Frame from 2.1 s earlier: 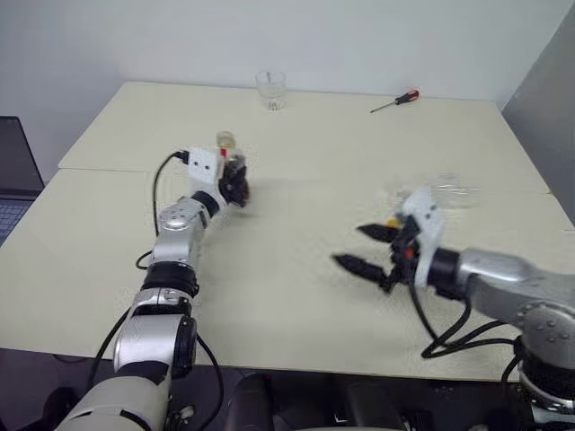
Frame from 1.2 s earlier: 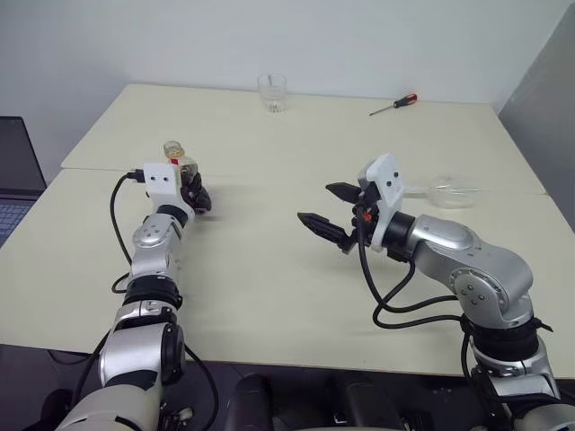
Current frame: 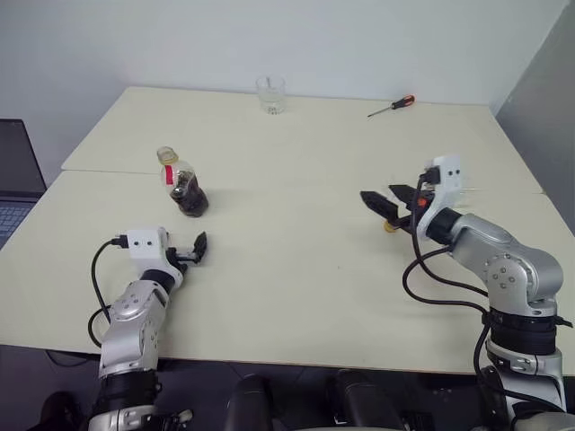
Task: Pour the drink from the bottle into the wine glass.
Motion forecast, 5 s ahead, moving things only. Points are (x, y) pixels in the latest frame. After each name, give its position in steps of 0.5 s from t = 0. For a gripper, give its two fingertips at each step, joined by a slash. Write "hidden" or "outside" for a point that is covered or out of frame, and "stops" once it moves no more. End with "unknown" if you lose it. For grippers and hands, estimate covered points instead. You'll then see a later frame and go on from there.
clear wine glass: (433, 191) (433, 191) (433, 191) (427, 161) (420, 123) (359, 117) (313, 170) (316, 185) stops
left gripper: (162, 232)/(204, 232) (262, 209)/(288, 231) (285, 201)/(306, 232) (278, 205)/(300, 236) (268, 212)/(290, 243) (251, 225)/(275, 253) (230, 224)/(257, 250) (235, 221)/(260, 249) (235, 222)/(260, 249) (210, 227)/(240, 244) (169, 225)/(207, 231)
right gripper: (360, 192)/(388, 186) (390, 181)/(424, 180) (407, 176)/(447, 176) (401, 153)/(430, 154) (394, 127)/(411, 129) (342, 138)/(351, 138) (307, 185)/(316, 185) (305, 202)/(315, 200) (300, 222)/(313, 212) (318, 231)/(339, 208) (346, 221)/(367, 188)

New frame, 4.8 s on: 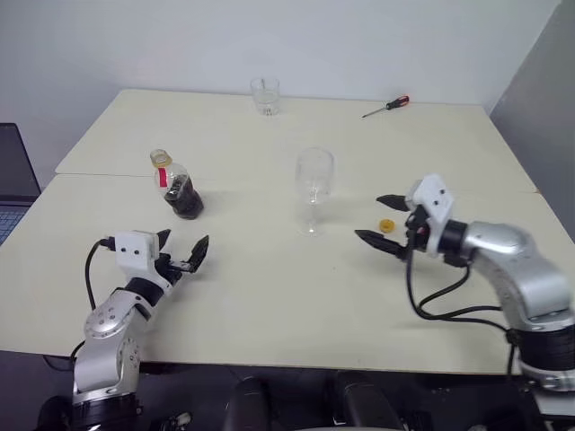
plastic bottle of dark drink: (181, 184) (181, 184) (181, 184) (181, 184) (181, 184) (188, 174) (243, 128) (268, 123) (276, 126) stops
left gripper: (171, 229)/(208, 235) (167, 219)/(206, 224) (163, 210)/(203, 213) (164, 196)/(205, 198) (171, 181)/(213, 183) (178, 169)/(206, 170) (238, 117)/(260, 126) (267, 107)/(279, 129) (278, 109)/(282, 137) (288, 110)/(287, 137) (292, 109)/(289, 136)
right gripper: (354, 231)/(376, 198) (334, 207)/(355, 173) (314, 183)/(334, 148) (306, 174)/(326, 138) (306, 176)/(328, 141) (318, 175)/(343, 143) (345, 202)/(372, 167) (349, 219)/(380, 186) (349, 222)/(382, 190) (351, 226)/(386, 195) (356, 230)/(392, 200)

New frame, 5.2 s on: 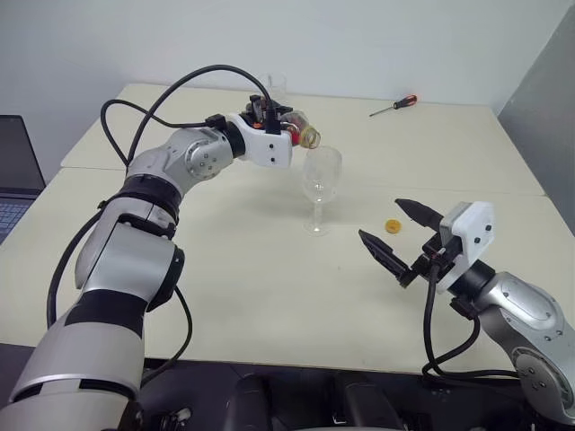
plastic bottle of dark drink: (279, 123) (279, 119) (279, 116) (279, 114) (277, 114) (276, 111) (270, 107) (209, 147) (184, 179) (185, 183) (187, 183)
left gripper: (292, 109)/(289, 136) (293, 104)/(287, 131) (291, 101)/(287, 128) (290, 99)/(286, 127) (288, 100)/(285, 127) (287, 98)/(284, 125) (268, 92)/(277, 119) (197, 146)/(220, 149) (169, 178)/(203, 178) (161, 174)/(199, 181) (153, 159)/(188, 178)
right gripper: (358, 230)/(394, 200) (359, 229)/(396, 199) (361, 227)/(398, 198) (361, 227)/(398, 198) (361, 227)/(399, 198) (364, 223)/(401, 194) (358, 202)/(397, 169) (324, 190)/(357, 154) (296, 202)/(322, 164) (306, 205)/(327, 165) (333, 202)/(352, 162)

